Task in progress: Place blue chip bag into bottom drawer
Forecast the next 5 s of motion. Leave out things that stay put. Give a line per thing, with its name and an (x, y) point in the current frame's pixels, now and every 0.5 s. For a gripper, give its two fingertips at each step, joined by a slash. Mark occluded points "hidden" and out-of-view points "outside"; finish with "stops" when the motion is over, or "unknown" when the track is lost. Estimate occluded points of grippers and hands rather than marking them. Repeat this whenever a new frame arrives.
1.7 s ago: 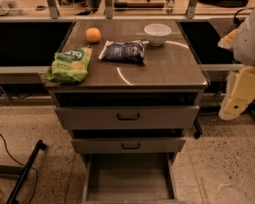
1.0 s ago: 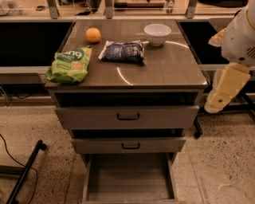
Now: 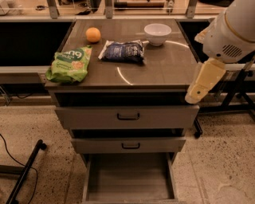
robot gripper: (190, 101)/(196, 39) (174, 89)/(181, 38) (158, 76)/(166, 37) (148, 73)/(158, 37) (143, 71)/(152, 37) (137, 69)/(143, 37) (130, 66)/(136, 35) (125, 64)/(130, 36) (122, 65)/(127, 38) (121, 64)/(125, 42) (122, 60)/(124, 46)

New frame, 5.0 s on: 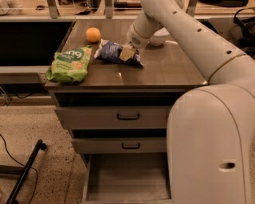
blue chip bag: (118, 53) (119, 52) (121, 49) (126, 48) (126, 56) (124, 69) (122, 84) (120, 97) (119, 104) (121, 120) (123, 135)
robot gripper: (122, 60)/(124, 46) (123, 57)/(124, 48) (127, 51)/(128, 44) (134, 49)/(135, 42) (135, 56)/(135, 49) (133, 68)/(133, 59) (130, 82)/(131, 72) (128, 94)/(128, 84) (126, 100)/(127, 90) (129, 116)/(129, 106) (131, 132)/(132, 122)

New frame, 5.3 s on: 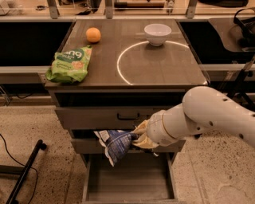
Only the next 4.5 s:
blue chip bag: (124, 145) (126, 158) (128, 170) (130, 179) (134, 178) (137, 177) (139, 177) (138, 177) (137, 177) (137, 186)
robot gripper: (133, 143)/(133, 133) (134, 156)/(135, 147) (136, 170)/(136, 160) (138, 178)/(138, 170) (140, 178)/(141, 170) (143, 178)/(144, 170) (145, 178)/(146, 171) (143, 179)/(144, 172) (142, 179)/(143, 172) (142, 186)/(146, 168)

